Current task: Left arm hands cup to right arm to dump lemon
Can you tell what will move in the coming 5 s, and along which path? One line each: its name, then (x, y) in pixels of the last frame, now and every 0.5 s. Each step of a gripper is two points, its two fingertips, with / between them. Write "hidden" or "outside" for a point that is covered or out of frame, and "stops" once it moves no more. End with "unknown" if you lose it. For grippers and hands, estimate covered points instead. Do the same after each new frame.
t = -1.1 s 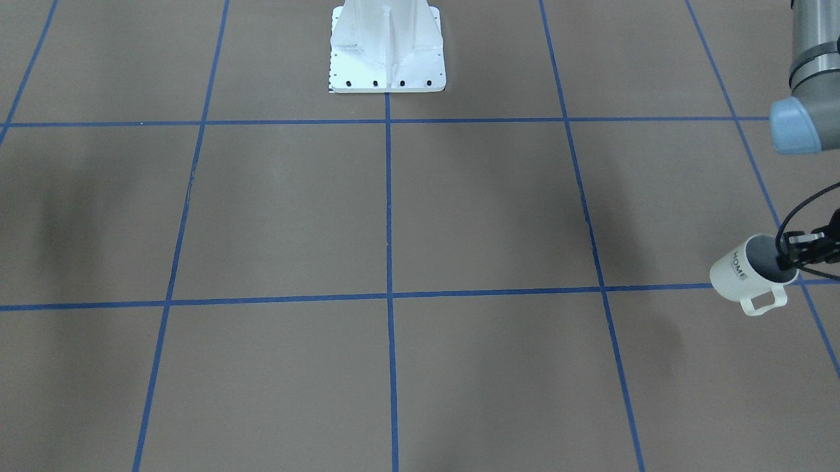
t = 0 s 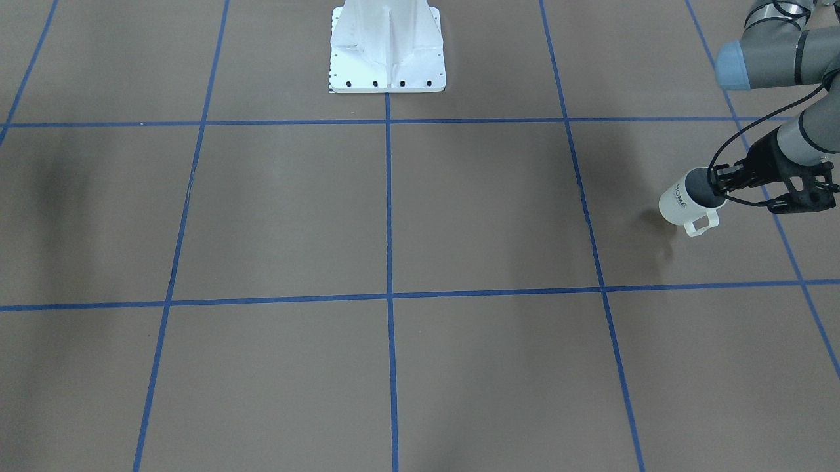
robot's left gripper: (718, 192)/(716, 192) (715, 188)/(710, 188) (739, 183)/(699, 183) (758, 197)/(709, 199) (836, 224)/(779, 222) outside outside outside outside stops

